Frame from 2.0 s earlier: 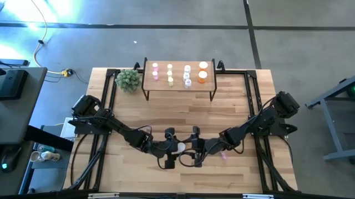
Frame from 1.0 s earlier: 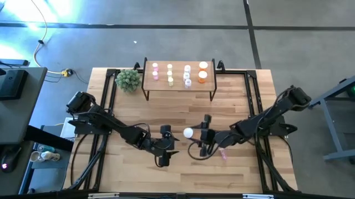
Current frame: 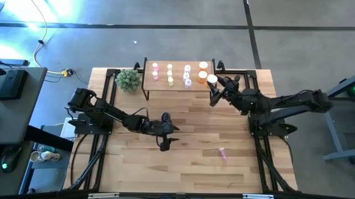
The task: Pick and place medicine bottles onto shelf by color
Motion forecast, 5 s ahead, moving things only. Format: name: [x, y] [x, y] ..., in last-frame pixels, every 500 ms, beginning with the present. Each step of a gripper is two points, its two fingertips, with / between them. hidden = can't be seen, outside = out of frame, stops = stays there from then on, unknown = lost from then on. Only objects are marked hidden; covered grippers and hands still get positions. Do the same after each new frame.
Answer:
orange pill bottle with white cap: [211, 81] [207, 86] [204, 85] stops
robot's right gripper: [207, 82]/[213, 77] [202, 88]/[206, 83] [201, 84]/[206, 80] [201, 82]/[206, 78] [199, 84]/[205, 79] [199, 83]/[205, 78] [195, 85]/[202, 79] [196, 84]/[204, 78] [199, 84]/[206, 78] [202, 88]/[209, 81] [207, 115]/[210, 108]

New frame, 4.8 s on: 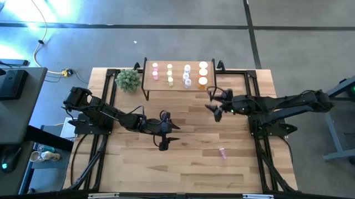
robot's left gripper: [180, 129]/[179, 139] [173, 129]/[172, 138] [162, 124]/[162, 133] [156, 116]/[157, 125] stops
robot's right gripper: [205, 104]/[209, 96] [209, 126]/[212, 118] [206, 125]/[208, 116] [204, 84]/[211, 77] [190, 68]/[198, 63] [177, 71]/[185, 66] [177, 76]/[180, 74] [179, 78]/[180, 77] [181, 79]/[182, 78] stops

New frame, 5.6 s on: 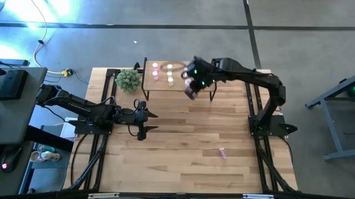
pink pill bottle with white cap: [223, 154] [223, 154] [223, 154] [223, 154] hidden hidden hidden hidden [200, 146] [187, 141] [178, 135]
robot's left gripper: [158, 117]/[158, 127] [158, 117]/[158, 127] [158, 117]/[158, 127] [158, 117]/[158, 127] [158, 117]/[158, 127] [158, 117]/[158, 127] [158, 117]/[158, 127] [158, 117]/[158, 127] [158, 117]/[159, 126] [160, 119]/[160, 128] [166, 121]/[165, 130]
robot's right gripper: [189, 86]/[190, 85] [202, 108]/[202, 106] [213, 119]/[214, 118] [225, 133]/[227, 132] [226, 150]/[231, 145] [221, 156]/[227, 153] [222, 158]/[228, 155] [223, 156]/[225, 155] [203, 152]/[204, 150] [186, 146]/[186, 142] [176, 137]/[176, 134]

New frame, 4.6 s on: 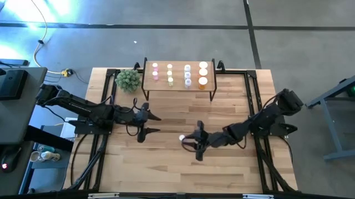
pink pill bottle with white cap: [184, 139] [177, 134] [174, 131] [173, 130] [173, 127] [172, 126] [172, 125] [172, 125] [172, 125] [168, 117] [159, 96]
robot's left gripper: [161, 120]/[160, 129] [167, 121]/[167, 130] [171, 126]/[170, 136] [172, 124]/[171, 133] [173, 121]/[172, 131] [172, 120]/[172, 129] [172, 119]/[172, 127] [172, 122]/[172, 126] [172, 123]/[172, 127] [170, 118]/[170, 122] [159, 93]/[161, 96]
robot's right gripper: [183, 143]/[183, 140] [174, 137]/[174, 133] [171, 134]/[172, 131] [171, 133]/[172, 130] [170, 129]/[171, 126] [170, 130]/[170, 127] [170, 129]/[170, 126] [170, 129]/[170, 126] [170, 130]/[170, 125] [173, 129]/[174, 121] [181, 132]/[181, 123]

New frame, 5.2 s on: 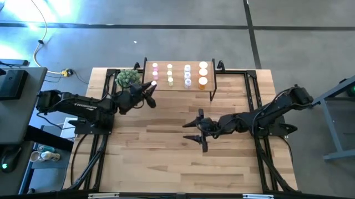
robot's left gripper: [154, 84]/[156, 86] [155, 81]/[157, 83] [154, 80]/[157, 82] [153, 79]/[157, 83] [151, 75]/[157, 79] [153, 76]/[157, 82] [139, 80]/[140, 88] [136, 91]/[137, 98] [136, 94]/[138, 101] stops
robot's right gripper: [183, 135]/[182, 126] [183, 134]/[183, 125] [183, 134]/[183, 125] [183, 134]/[183, 125] [183, 135]/[183, 126] [185, 134]/[185, 124] [211, 120]/[211, 110] [217, 121]/[216, 111] [224, 115]/[225, 107] [224, 112]/[226, 105] [226, 106]/[229, 99]

